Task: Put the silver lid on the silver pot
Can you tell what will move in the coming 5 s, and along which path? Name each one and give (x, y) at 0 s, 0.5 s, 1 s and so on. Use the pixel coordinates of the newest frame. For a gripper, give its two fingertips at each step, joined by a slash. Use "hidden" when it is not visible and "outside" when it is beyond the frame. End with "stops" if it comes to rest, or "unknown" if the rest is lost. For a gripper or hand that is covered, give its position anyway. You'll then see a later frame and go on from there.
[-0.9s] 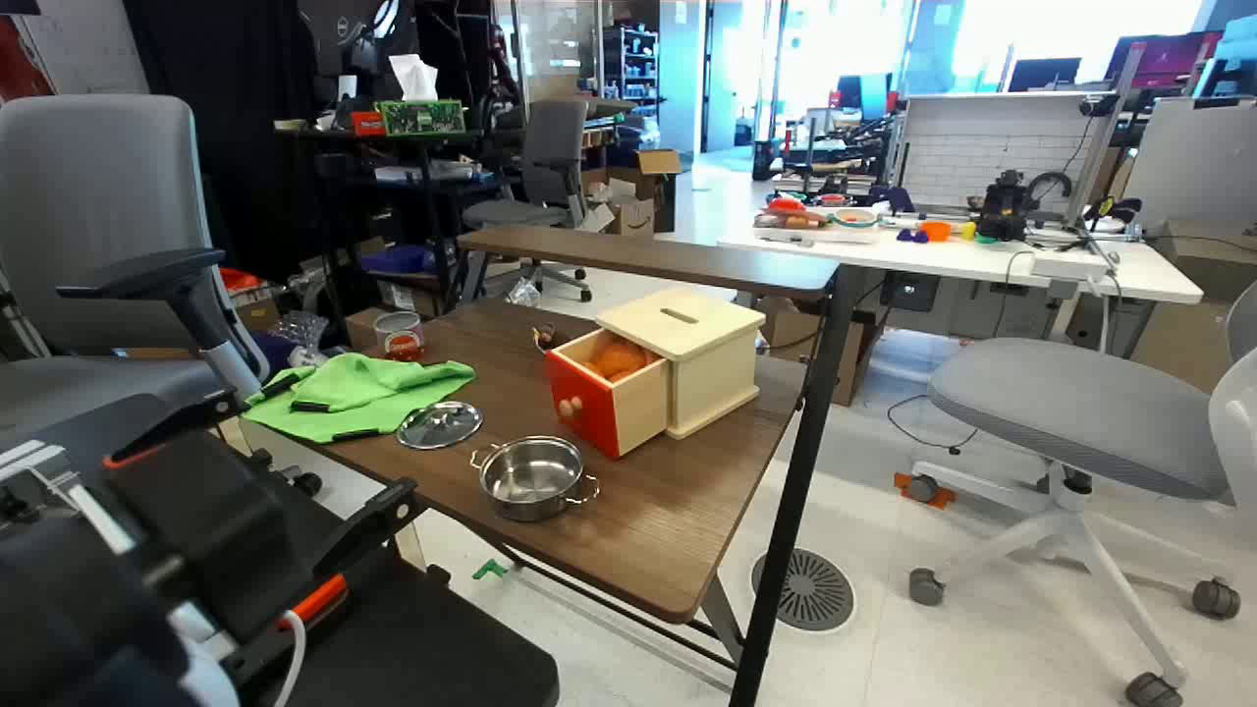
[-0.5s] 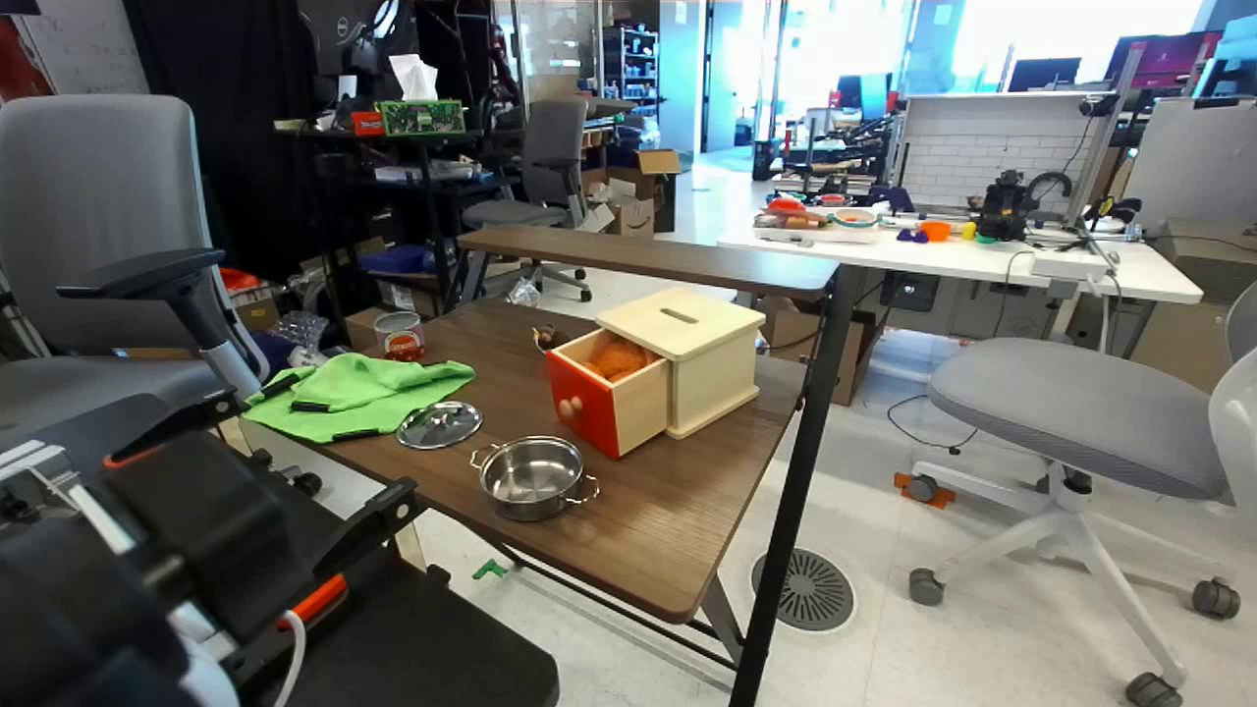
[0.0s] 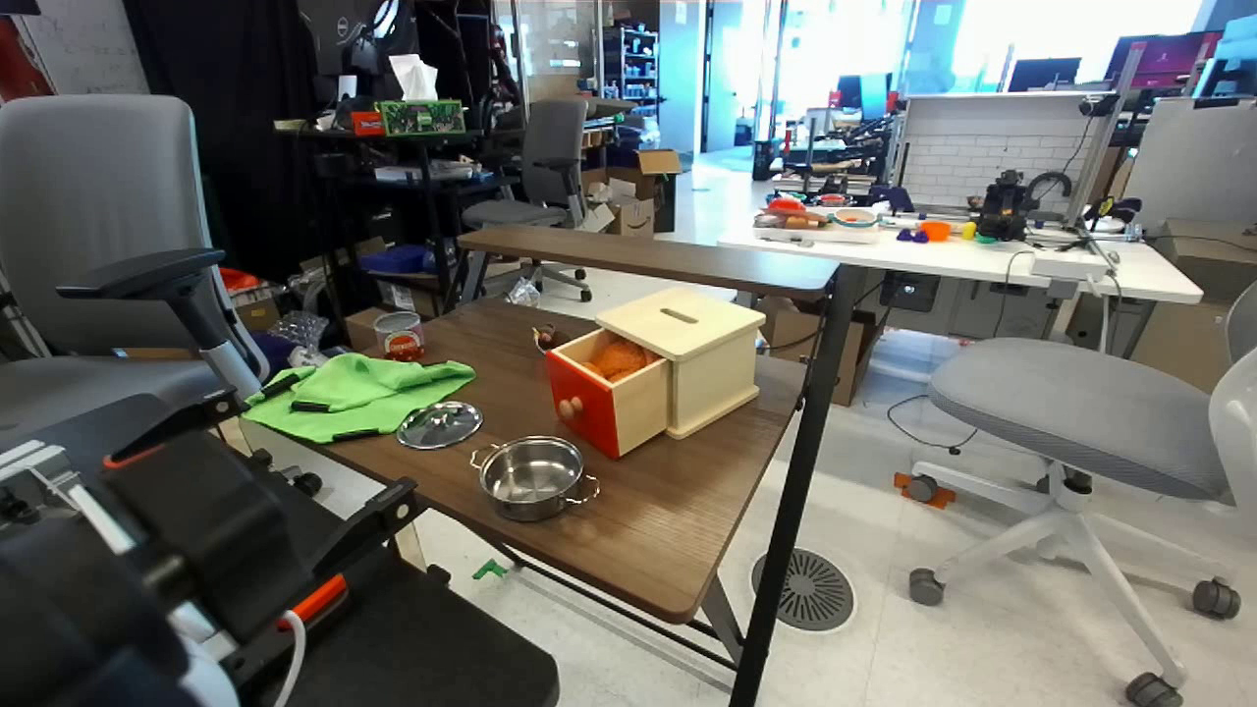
silver lid: (438, 424) (438, 424) (438, 424) (438, 424) (438, 424) (443, 424) (453, 415) (463, 407) (456, 379) (492, 385) (513, 438)
gripper: outside (391, 172)/(309, 171) (440, 314)/(369, 308) (461, 385)/(400, 377) (471, 416)/(416, 409) (469, 429)/(425, 424) (461, 422)/(447, 420) (468, 411)/(454, 410) (460, 381)/(444, 381) (498, 386)/(480, 385) (519, 440)/(500, 438)

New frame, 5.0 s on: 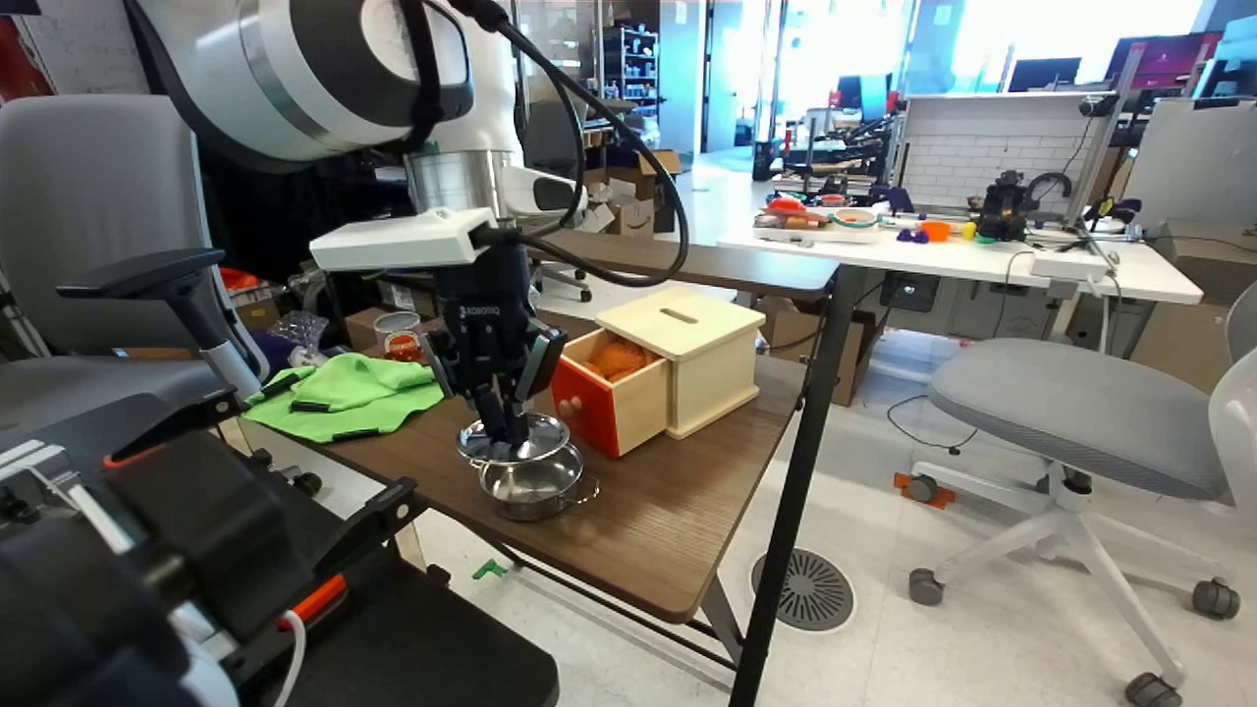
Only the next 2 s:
silver lid: (513, 438) (533, 463) stops
gripper: (519, 440)/(500, 438) (540, 473)/(521, 471) (556, 474)/(538, 471) (549, 472)/(531, 470) (558, 468)/(520, 463)

